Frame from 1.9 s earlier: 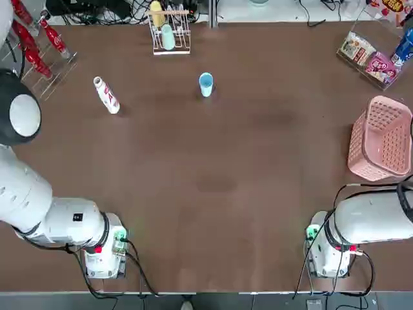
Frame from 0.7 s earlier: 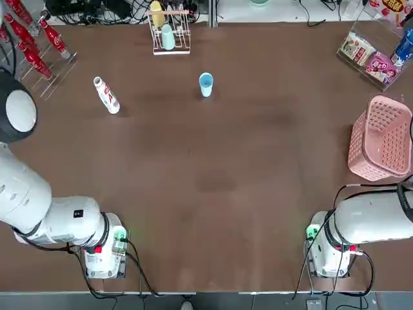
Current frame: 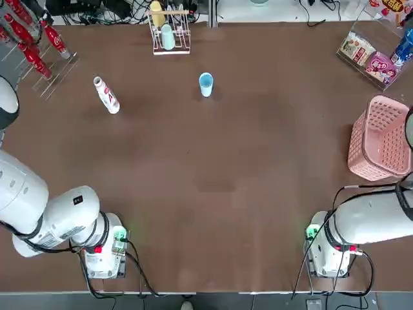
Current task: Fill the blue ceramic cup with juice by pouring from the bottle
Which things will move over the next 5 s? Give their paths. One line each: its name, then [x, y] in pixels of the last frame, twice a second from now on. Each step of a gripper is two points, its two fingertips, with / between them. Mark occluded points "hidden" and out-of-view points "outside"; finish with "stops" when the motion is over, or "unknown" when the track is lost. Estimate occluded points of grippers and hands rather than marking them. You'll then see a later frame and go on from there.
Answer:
white and pink juice bottle: [107, 96] [107, 96] [107, 96] [107, 96] [107, 96] [107, 96] [107, 96] [107, 96] [107, 96] [108, 96] [111, 88]
left gripper: [52, 21]/[49, 24] [58, 35]/[54, 43] [68, 56]/[64, 67] [79, 77]/[74, 92] [91, 82]/[87, 99] [98, 82]/[97, 101] [102, 83]/[100, 102] [108, 84]/[105, 102] [110, 87]/[107, 102] [113, 89]/[110, 102] [116, 83]/[115, 94]
right gripper: outside [270, 22]/[270, 27] [257, 38]/[255, 49] [243, 54]/[239, 70] [231, 71]/[227, 87] [224, 73]/[221, 90] [220, 76]/[217, 92] [217, 76]/[215, 93] [215, 76]/[213, 93] [214, 77]/[212, 93] [212, 79]/[210, 94]

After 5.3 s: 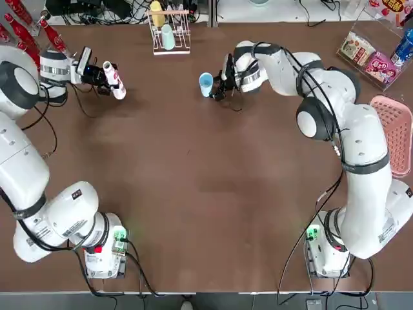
white and pink juice bottle: [114, 81] [119, 71] [128, 62] [142, 55] [155, 52] [163, 52] [170, 55] [177, 60] [180, 65] [183, 70] [183, 72]
left gripper: [119, 76]/[119, 87] [123, 66]/[123, 77] [133, 58]/[134, 68] [147, 52]/[148, 61] [161, 49]/[161, 58] [168, 49]/[168, 58] [176, 53]/[175, 62] [182, 58]/[182, 68] [184, 64]/[185, 74] [186, 69]/[187, 79] [185, 72]/[186, 82]

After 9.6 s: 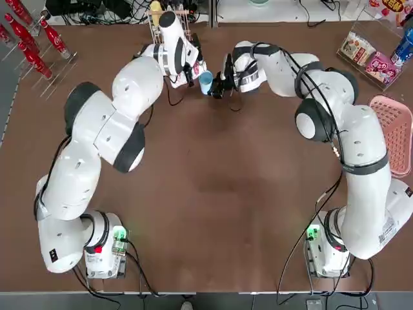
white and pink juice bottle: [188, 74] [175, 64] [162, 55] [143, 52] [124, 58] [114, 71] [110, 85] [108, 94] [108, 96] stops
left gripper: [190, 76]/[192, 86] [178, 65]/[179, 75] [166, 54]/[166, 63] [148, 51]/[148, 60] [129, 56]/[129, 65] [120, 67]/[119, 77] [116, 79]/[115, 90] [115, 87]/[113, 99] [115, 89]/[114, 101] [115, 89]/[113, 102] [115, 88]/[111, 105]
right gripper: [208, 82]/[208, 94] [208, 82]/[208, 94] [208, 82]/[208, 95] [208, 82]/[208, 95] [209, 82]/[209, 95] [210, 80]/[209, 95] [213, 78]/[210, 94] [217, 75]/[213, 92] [228, 62]/[225, 79] [242, 49]/[238, 66] [254, 41]/[249, 56]

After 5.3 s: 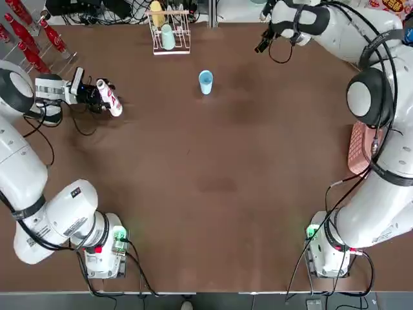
left gripper: [115, 87]/[110, 107] [101, 85]/[97, 111] [98, 79]/[94, 101] [103, 62]/[98, 78] [107, 45]/[103, 55] [112, 28]/[108, 32] [112, 22]/[108, 26] outside outside outside outside
right gripper: [261, 36]/[256, 50] [257, 23]/[255, 34] [268, 6]/[268, 15] outside outside outside outside outside outside outside outside

